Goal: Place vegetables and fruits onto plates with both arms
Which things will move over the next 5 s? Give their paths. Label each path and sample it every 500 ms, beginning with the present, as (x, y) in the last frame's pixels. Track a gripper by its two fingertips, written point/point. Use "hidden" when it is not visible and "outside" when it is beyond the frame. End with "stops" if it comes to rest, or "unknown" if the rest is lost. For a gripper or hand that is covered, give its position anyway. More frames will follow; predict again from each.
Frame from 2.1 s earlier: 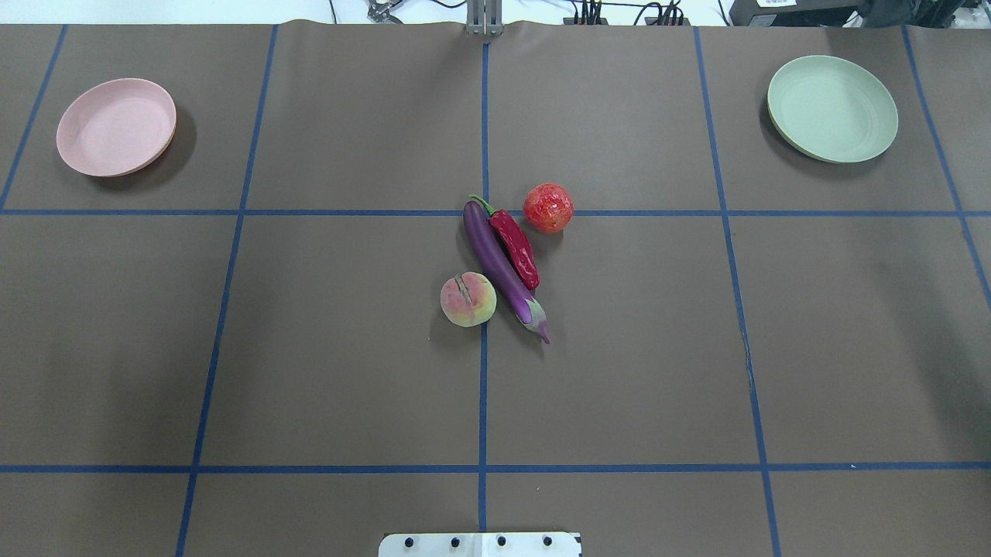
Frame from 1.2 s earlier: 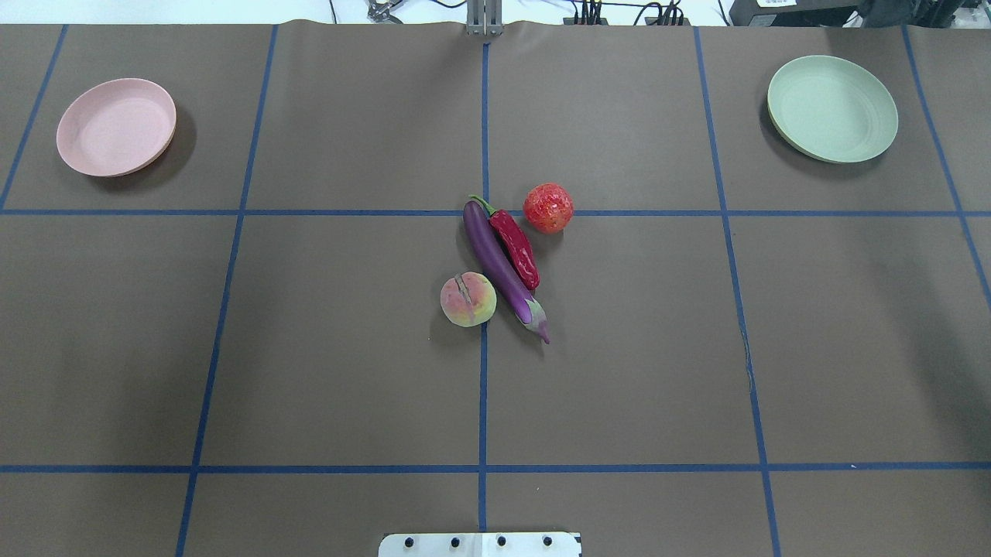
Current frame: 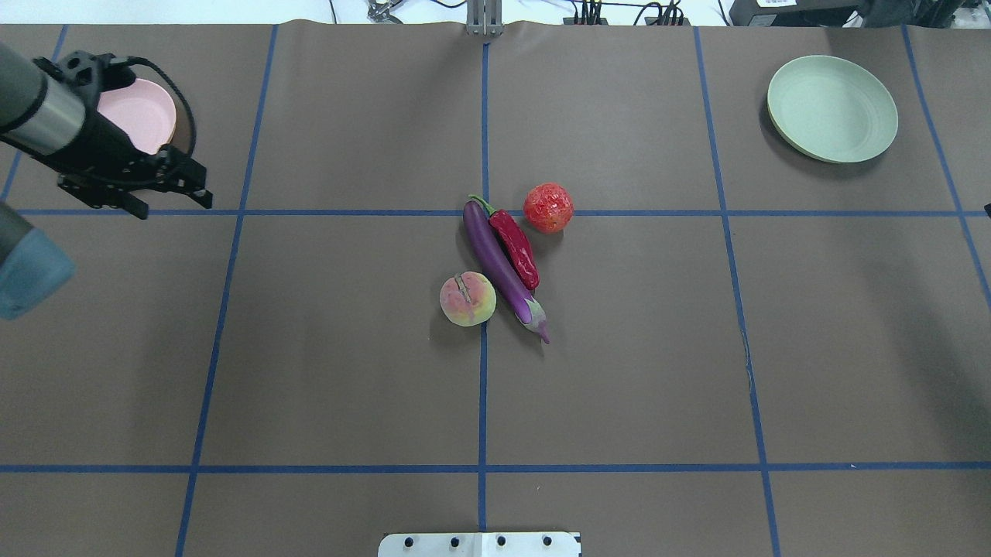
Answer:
purple eggplant: (502, 269) (502, 269) (502, 269) (502, 269) (502, 269) (502, 269) (502, 269) (504, 272) (506, 275) (516, 269) (473, 208)
red chili pepper: (514, 246) (514, 246) (514, 246) (514, 246) (514, 246) (514, 246) (515, 246) (523, 245) (535, 244) (531, 244) (523, 244)
red pomegranate: (548, 207) (548, 207) (548, 207) (548, 207) (548, 207) (548, 207) (548, 207) (555, 205) (566, 200) (590, 163) (575, 124)
robot's left gripper: (144, 212)/(203, 203) (327, 219)/(385, 208) (411, 216)/(468, 211) (454, 222)/(509, 224) (455, 225)/(509, 224) (455, 235)/(504, 224) (458, 242)/(500, 227) (460, 245)/(499, 231) (464, 246)/(497, 234) (481, 236)/(503, 228) (464, 185)/(485, 174)
robot's right gripper: (989, 214)/outside (980, 212)/outside (971, 210)/outside stops

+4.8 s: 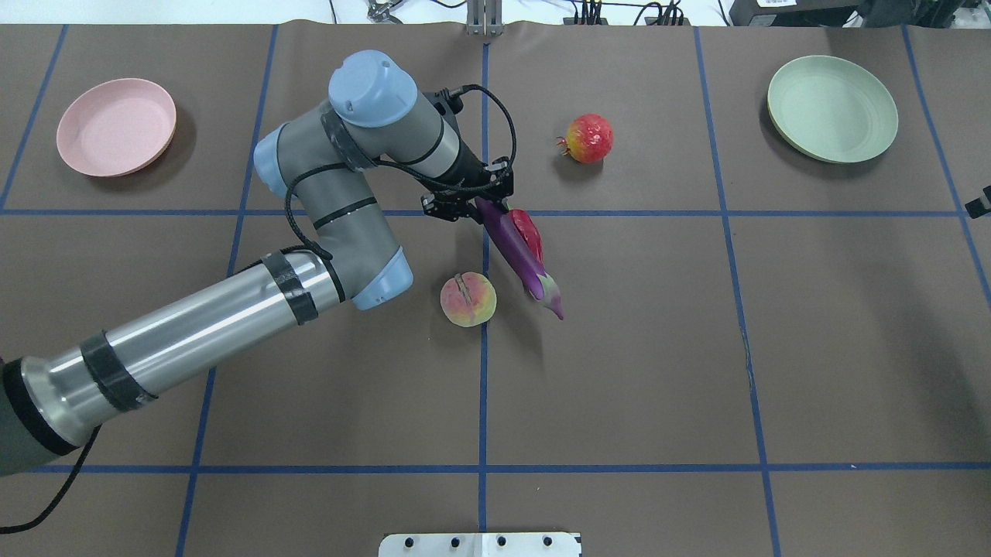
purple eggplant: (516, 252) (421, 156) (292, 145) (160, 140) (91, 139) stops
red pomegranate: (588, 138) (559, 107) (547, 105) (537, 105) stops
robot's left gripper: (480, 219)/(502, 209) (396, 133)/(417, 121) (182, 80)/(202, 74) (74, 92)/(97, 89) (64, 91)/(92, 89) (75, 68)/(132, 55) (123, 132)/(177, 109) (158, 174)/(212, 150) (166, 180)/(221, 156) (169, 190)/(228, 166) (169, 190)/(230, 167)
robot's right gripper: (970, 212)/outside (948, 194)/outside (880, 173)/(934, 173) (860, 177)/(913, 177) (826, 173)/(880, 175) (749, 159)/(805, 165) (639, 118)/(695, 127) (573, 84)/(626, 98) (521, 59)/(572, 78) (518, 70)/(568, 83) (519, 78)/(569, 89)

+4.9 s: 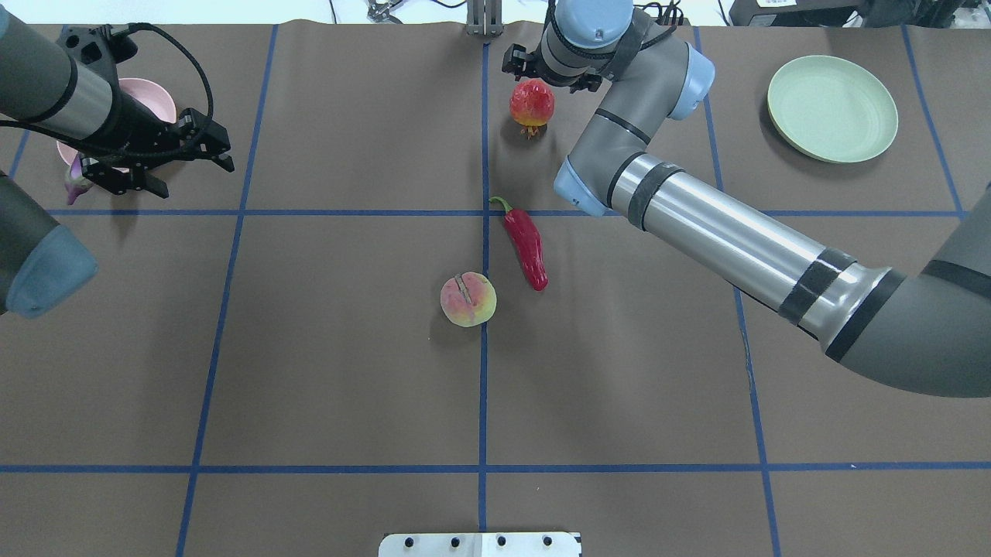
red pomegranate: (531, 105) (531, 105) (532, 105) (534, 102) (589, 79) (682, 55) (794, 55) (827, 85) (834, 103) (843, 115) (856, 124)
robot's right gripper: (520, 77)/(570, 88) (513, 88)/(562, 98) (513, 94)/(559, 103) (518, 95)/(555, 101) (544, 65)/(583, 71) (669, 38)/(710, 41) (781, 43)/(823, 47) (812, 77)/(853, 82) (810, 84)/(857, 90) (804, 80)/(857, 89) (769, 90)/(824, 104)

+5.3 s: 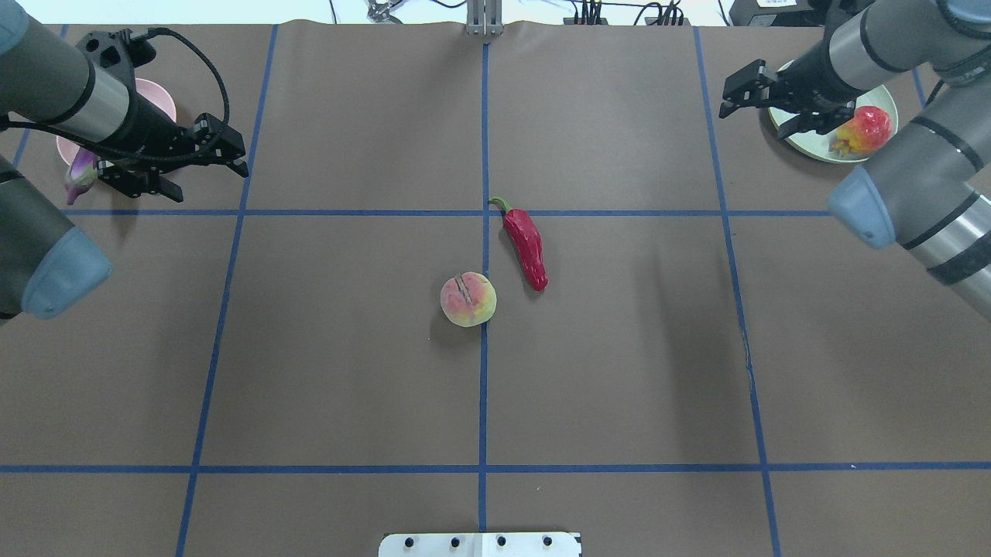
red chili pepper: (523, 244) (523, 244) (523, 244) (523, 244) (523, 244) (523, 243) (525, 221) (490, 187) (351, 126) (202, 109) (125, 119)
robot's left gripper: (186, 195)/(247, 173) (285, 214)/(343, 188) (417, 222)/(472, 199) (472, 238)/(525, 220) (496, 243)/(547, 227) (501, 251)/(544, 238) (517, 249)/(533, 244) (501, 185)/(518, 179) (351, 127)/(369, 122) (189, 104)/(207, 101) (116, 119)/(134, 118)
robot's right gripper: (724, 113)/(778, 132) (687, 137)/(741, 162) (707, 156)/(761, 182) (725, 161)/(779, 185) (731, 160)/(785, 185) (733, 159)/(787, 183) (732, 160)/(786, 184) (723, 157)/(777, 181) (701, 167)/(755, 189) (689, 175)/(743, 196) (682, 183)/(737, 203)

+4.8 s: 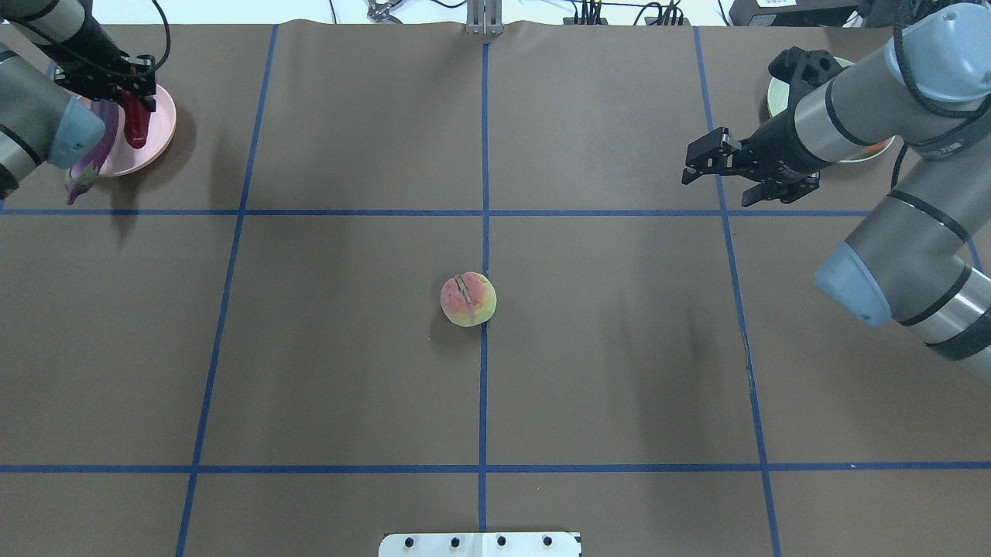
red chili pepper: (133, 111) (114, 129) (134, 130) (144, 130) stops
robot's left gripper: (138, 110)/(156, 108) (106, 125)/(128, 124) (92, 116)/(148, 115) (103, 102)/(161, 100) (118, 100)/(175, 93) (128, 101)/(185, 92) (134, 103)/(191, 93) (141, 104)/(197, 94) (147, 107)/(203, 97) (151, 109)/(207, 98) (157, 116)/(213, 104)
robot's right gripper: (685, 179)/(739, 200) (678, 187)/(732, 206) (627, 209)/(681, 233) (545, 251)/(599, 283) (491, 267)/(539, 306) (456, 259)/(496, 302) (455, 263)/(493, 306) (451, 270)/(488, 314) stops

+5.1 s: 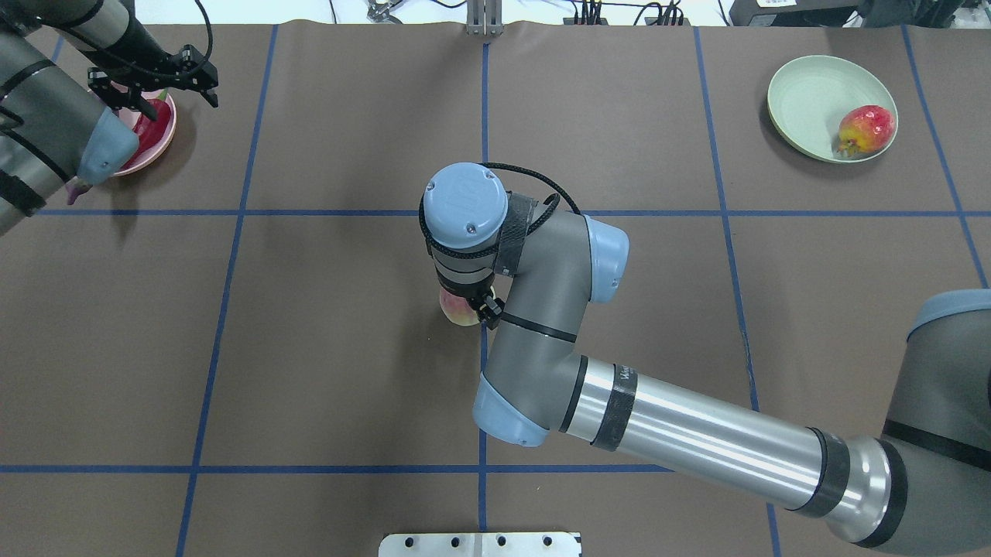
pink-yellow peach: (466, 299) (460, 293) (468, 250) (575, 172) (689, 99) (758, 101) (828, 104) stops
robot's left gripper: (157, 116)/(214, 105) (162, 121)/(218, 108) (166, 122)/(222, 109) (174, 122)/(230, 108) (195, 133)/(250, 117) (205, 139)/(260, 122) (211, 140)/(266, 123) (207, 139)/(263, 124) (114, 164)/(173, 163) outside/(33, 223) outside
robot's right gripper: (451, 276)/(484, 316) (450, 274)/(478, 309) (454, 235)/(482, 271) (538, 147)/(571, 180) (674, 83)/(713, 106) (769, 71)/(808, 90) (812, 92)/(850, 110) (805, 88)/(855, 109) (836, 116)/(890, 134) (906, 201)/(965, 209) (956, 252)/outside

